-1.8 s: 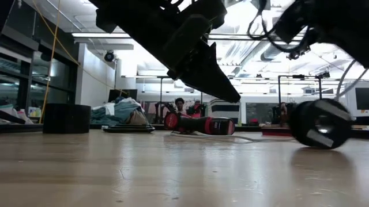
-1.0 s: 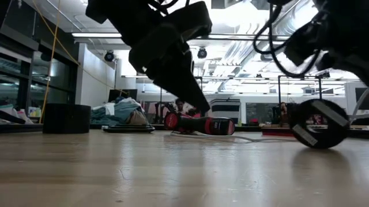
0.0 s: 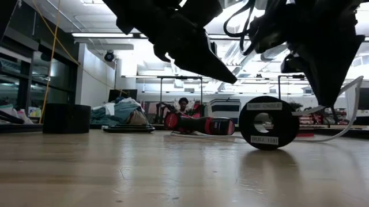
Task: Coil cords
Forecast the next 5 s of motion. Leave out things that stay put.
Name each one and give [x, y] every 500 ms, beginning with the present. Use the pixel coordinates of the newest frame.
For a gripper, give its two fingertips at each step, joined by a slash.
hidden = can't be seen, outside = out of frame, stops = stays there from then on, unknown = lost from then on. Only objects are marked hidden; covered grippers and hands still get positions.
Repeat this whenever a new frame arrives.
black cable spool: [269, 123] [258, 123] [253, 123] [251, 123] [250, 123] [246, 122] [244, 122] [242, 122] [238, 122] [234, 121] [230, 121]
robot's left gripper: [235, 81]/[233, 81] [228, 85]/[225, 85] [228, 96]/[226, 96] [230, 99]/[229, 99] [234, 102]/[235, 101] [232, 109]/[233, 109] [228, 119]/[229, 120] [227, 118]/[229, 120] [228, 117]/[230, 118] [229, 117]/[229, 117] [215, 119]/[215, 119]
robot's right gripper: [328, 107]/[328, 107] [305, 108]/[305, 108] [293, 108]/[293, 108] [293, 108]/[293, 108] [292, 108]/[292, 108] [290, 107]/[290, 107] [288, 107]/[288, 107] [288, 107]/[288, 107] [288, 107]/[288, 107] [289, 107]/[289, 107] [265, 72]/[263, 73]

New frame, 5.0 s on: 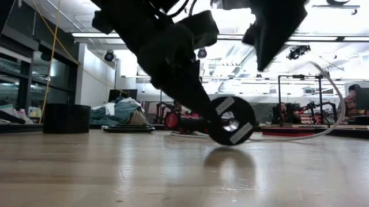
white cable: [306, 132] [242, 132] [182, 91] [163, 65] [164, 66] [154, 63] [112, 61] [96, 62] [157, 66] [127, 65] [131, 67]
robot's left gripper: [215, 119]/[215, 119] [183, 25]/[183, 25] outside outside outside outside outside outside outside outside outside
robot's right gripper: [265, 72]/[263, 73] [252, 8]/[251, 15] outside outside outside outside outside outside outside outside outside

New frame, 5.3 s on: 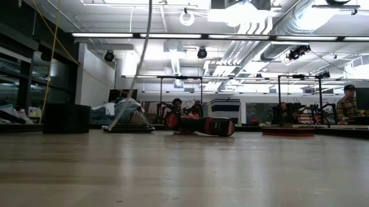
white cable: [139, 67] [110, 60] [110, 56] [101, 49] [130, 51] [111, 49] [106, 48] [158, 61] [158, 61] [148, 63] [122, 67]

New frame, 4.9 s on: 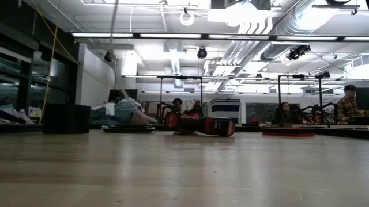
white cable: [110, 69] [170, 60] [122, 55] [123, 54] [123, 53] [124, 53] [121, 50] [119, 48] [119, 45] [125, 40] [127, 41]

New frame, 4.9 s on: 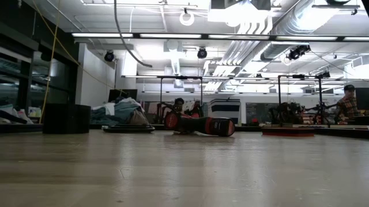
white cable: [123, 39] [144, 47] [153, 50] [162, 53] [171, 56] [176, 63] [162, 78] [149, 81] [139, 84] [146, 82] [148, 82]

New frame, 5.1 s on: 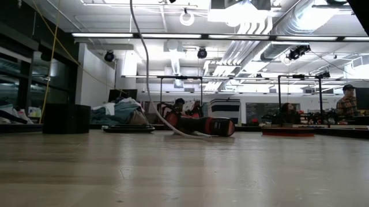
black cable spool: hidden hidden hidden [115, 1] [112, 2] [111, 1] hidden hidden hidden [103, 2] [103, 2]
white cable: [148, 82] [146, 82] [138, 84] [130, 86] [127, 73] [133, 69] [138, 70] [144, 69] [156, 64] [169, 58] [180, 55]
robot's right gripper: outside outside outside outside outside outside outside outside/[134, 3] outside outside outside

